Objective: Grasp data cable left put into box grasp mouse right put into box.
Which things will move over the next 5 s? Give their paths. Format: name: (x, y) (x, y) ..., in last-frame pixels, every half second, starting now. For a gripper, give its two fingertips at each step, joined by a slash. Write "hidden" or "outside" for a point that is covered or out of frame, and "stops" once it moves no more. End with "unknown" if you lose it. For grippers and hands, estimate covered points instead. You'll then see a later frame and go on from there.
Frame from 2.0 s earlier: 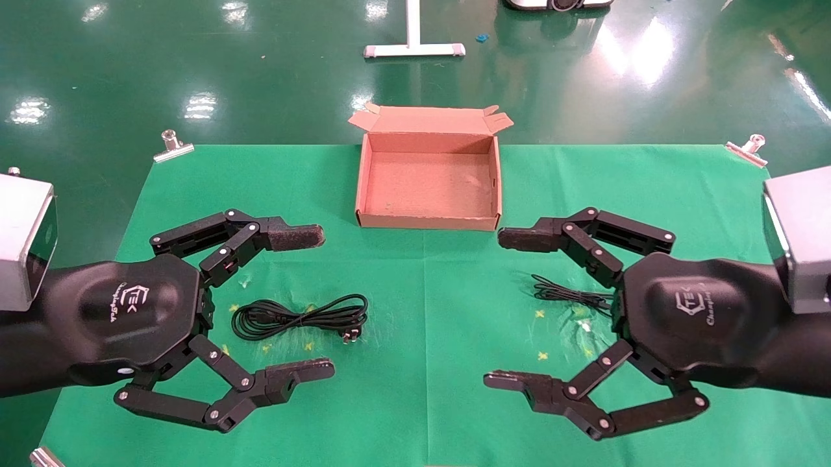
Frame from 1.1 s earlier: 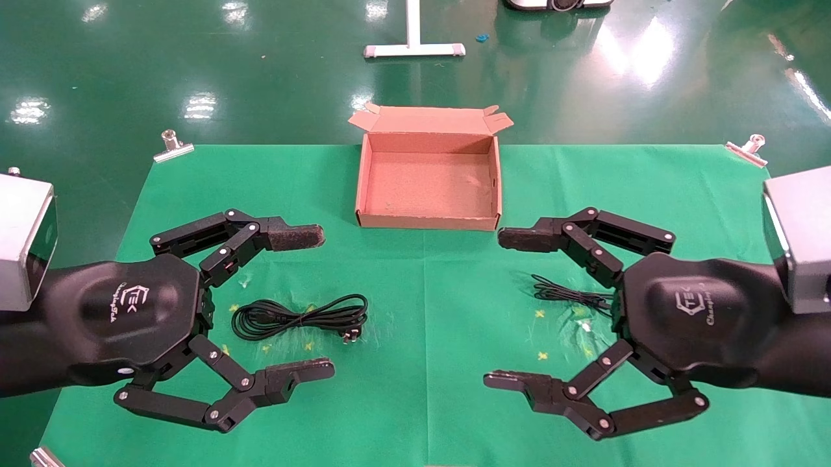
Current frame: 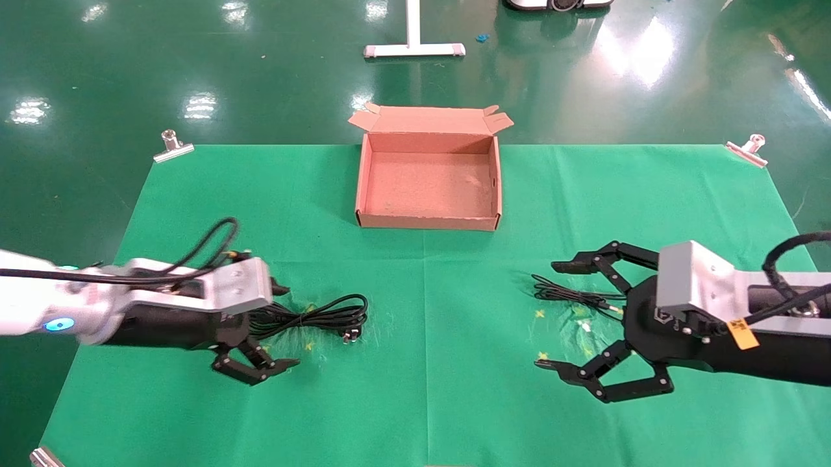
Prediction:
black coiled power cable: (300, 318) (300, 318) (300, 318) (300, 318) (300, 318) (300, 318) (300, 318) (301, 314) (303, 309) (304, 304) (332, 258)
black wired mouse: (623, 305) (623, 305) (623, 305) (623, 305) (623, 305) (623, 305) (623, 305) (624, 304) (625, 302) (626, 300) (630, 261)
robot's left gripper: (291, 361)/(288, 305) (306, 344)/(306, 292) (313, 334)/(311, 283) (319, 330)/(317, 280) (319, 329)/(317, 279) (319, 329)/(317, 279) (319, 329)/(317, 280) (321, 326)/(318, 283) (324, 317)/(323, 292) (325, 309)/(324, 300) (344, 258)/(344, 249)
robot's right gripper: (554, 357)/(566, 284) (570, 359)/(583, 287) (574, 360)/(588, 288) (585, 351)/(599, 285) (566, 310)/(584, 260) (556, 303)/(577, 260) (560, 298)/(582, 256) (559, 296)/(578, 260) (560, 288)/(571, 267) (562, 280)/(566, 274) (586, 204)/(588, 201)

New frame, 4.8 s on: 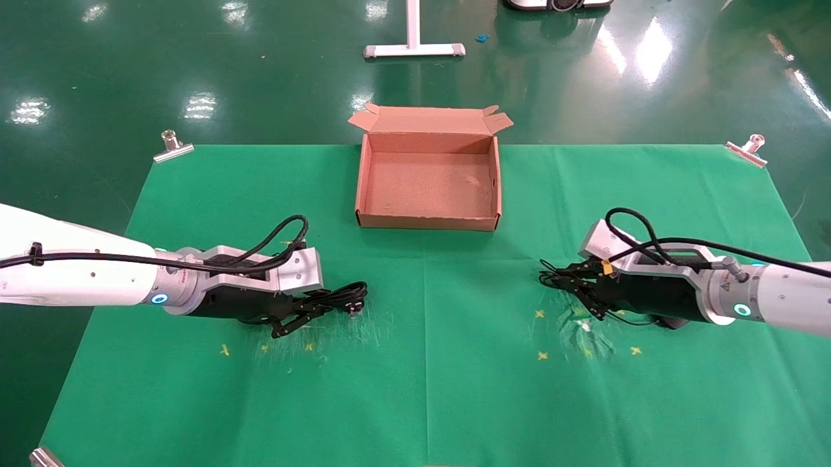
black coiled power cable: (304, 304) (373, 189) (409, 169) (432, 177) (437, 178) (434, 187) (429, 192) stops
black wired mouse: (626, 300) (637, 203) (687, 163) (660, 154) (665, 136) (495, 120) (399, 139) (394, 148) (413, 169) (418, 179) (413, 191)
robot's left gripper: (330, 292)/(329, 284) (381, 192)/(381, 184) (419, 174)/(419, 166) (443, 181)/(443, 173) (431, 169)/(431, 158) (335, 125)/(330, 97) (298, 125)/(287, 77) stops
robot's right gripper: (570, 249)/(572, 246) (623, 136)/(626, 133) (698, 95)/(701, 91) (694, 86)/(697, 83) (658, 44)/(661, 40) (477, 17)/(479, 13) (367, 77)/(369, 73) (370, 83)/(371, 79) (405, 115)/(407, 111) (417, 126)/(420, 120) (418, 129)/(428, 109)

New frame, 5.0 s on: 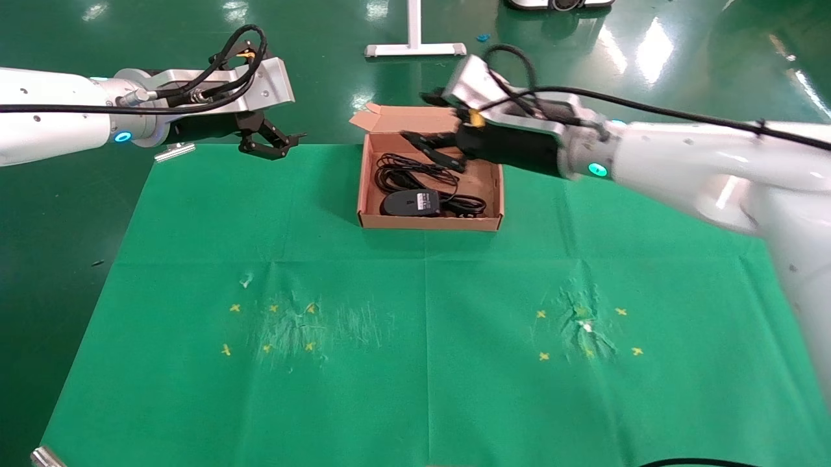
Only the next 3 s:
robot's left gripper: (296, 131)/(282, 74) (296, 131)/(282, 74) (314, 158)/(298, 104) (350, 210)/(329, 156) (365, 248)/(344, 189) (351, 300)/(334, 221) (313, 372)/(308, 260)
robot's right gripper: (418, 129)/(428, 109) (438, 144)/(462, 103) (462, 175)/(492, 119) (484, 245)/(509, 171) (506, 352)/(516, 249) (508, 363)/(516, 257) (509, 364)/(517, 258)

